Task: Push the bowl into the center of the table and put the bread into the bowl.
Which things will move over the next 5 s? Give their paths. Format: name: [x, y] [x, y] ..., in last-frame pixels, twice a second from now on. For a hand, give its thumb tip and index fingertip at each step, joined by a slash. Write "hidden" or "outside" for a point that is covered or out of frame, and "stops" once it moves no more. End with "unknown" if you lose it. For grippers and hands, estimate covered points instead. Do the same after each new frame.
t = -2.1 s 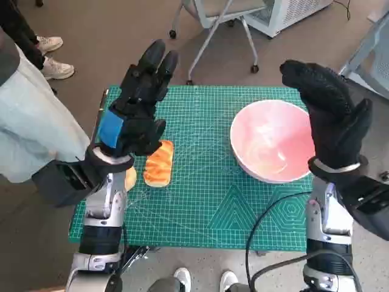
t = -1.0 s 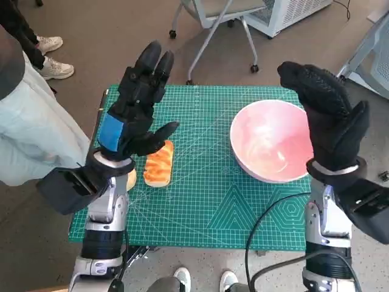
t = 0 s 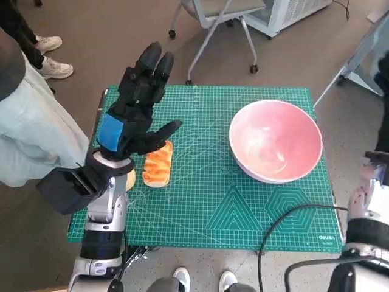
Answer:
pink bowl: [275, 142] [275, 142] [275, 141] [260, 145] [238, 149] [232, 149] stops
left robot hand: [180, 122]/[170, 54] [179, 124]/[168, 57] [175, 123]/[163, 57] [172, 123]/[160, 58] [170, 126]/[158, 62] [168, 126]/[155, 62] [167, 126]/[153, 62] [166, 126]/[150, 62] [164, 126]/[148, 63] [160, 128]/[142, 61] [157, 130]/[137, 59]
right robot hand: [388, 79]/[383, 62] [388, 110]/[364, 100] [371, 120]/[342, 113] [343, 115]/[317, 110] [322, 110]/[296, 106] [311, 105]/[284, 101] [319, 98]/[284, 90] [337, 90]/[291, 75] [354, 82]/[297, 60] [355, 88]/[290, 63] [352, 98]/[280, 70]

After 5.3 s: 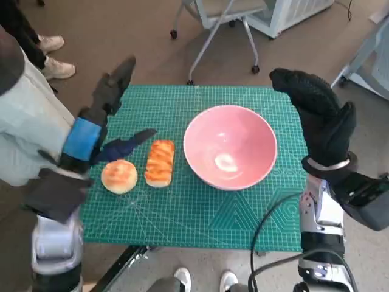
left robot hand: [154, 131]/[133, 58] [161, 145]/[150, 91] [167, 155]/[158, 109] [163, 163]/[162, 120] [162, 166]/[163, 123] [158, 162]/[160, 118] [154, 157]/[157, 114] [140, 161]/[152, 119] [131, 169]/[152, 129] [124, 169]/[156, 135] [124, 167]/[159, 139]

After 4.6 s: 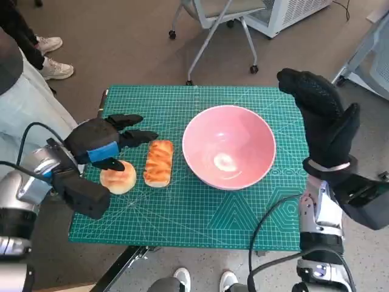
rectangular striped bread: [159, 164] [159, 164] [159, 164] [159, 164] [160, 164] [163, 163] [165, 162] [166, 163] [164, 166] [161, 172] [156, 181]
left robot hand: [123, 168]/[157, 136] [124, 167]/[160, 139] [132, 173]/[168, 146] [136, 176]/[174, 153] [143, 181]/[181, 158] [148, 180]/[183, 158] [152, 179]/[185, 158] [153, 178]/[182, 160] [152, 179]/[178, 163] [148, 179]/[172, 167] [145, 174]/[164, 166]
right robot hand: [356, 105]/[281, 74] [356, 105]/[281, 74] [356, 105]/[281, 74] [359, 105]/[283, 74] [359, 106]/[284, 75] [362, 107]/[286, 76] stops

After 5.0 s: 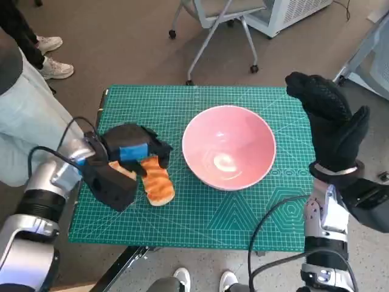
left robot hand: [145, 174]/[164, 166] [144, 159]/[159, 155] [143, 157]/[157, 155] [132, 177]/[166, 158] [129, 187]/[171, 163] [133, 191]/[175, 168] [139, 191]/[180, 169] [145, 191]/[185, 169] [150, 189]/[184, 170] [151, 187]/[181, 176] [148, 184]/[177, 175]

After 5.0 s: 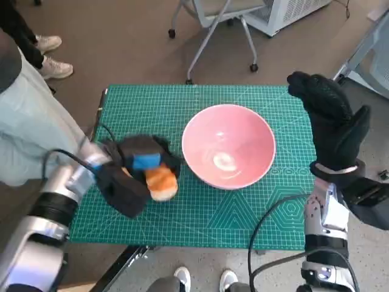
rectangular striped bread: [159, 176] [164, 153] [181, 132] [233, 135] [237, 140] [232, 144] [224, 151] [220, 155] [229, 146] [228, 150] [228, 150]
left robot hand: [148, 184]/[177, 175] [149, 160]/[185, 148] [162, 136]/[204, 123] [215, 136]/[256, 128] [222, 140]/[259, 130] [219, 142]/[256, 125] [215, 140]/[254, 112] [203, 133]/[243, 86] [164, 130]/[200, 73] [123, 150]/[150, 91] [120, 162]/[144, 105]
right robot hand: [367, 107]/[291, 77] [367, 108]/[292, 78] [373, 109]/[297, 78] [368, 110]/[292, 80] [373, 112]/[296, 81] [374, 113]/[298, 81] [374, 114]/[299, 82] [371, 111]/[296, 80] [371, 110]/[296, 79] [367, 112]/[291, 82] [365, 111]/[290, 81]

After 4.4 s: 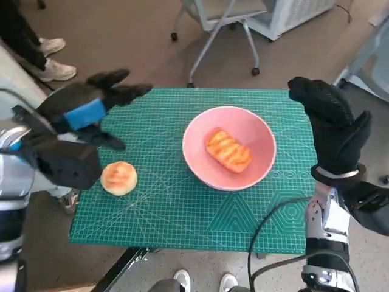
round bread bun: [119, 177] [119, 177] [119, 177] [119, 177] [119, 177] [119, 176] [119, 174] [119, 173] [125, 153] [157, 136] [193, 125]
left robot hand: [124, 147]/[151, 88] [121, 159]/[145, 102] [117, 172]/[139, 117] [117, 182]/[136, 130] [121, 191]/[139, 144] [123, 196]/[140, 156] [122, 191]/[140, 160] [120, 187]/[140, 165] [124, 169]/[147, 146] [153, 155]/[180, 132] [187, 144]/[217, 124]

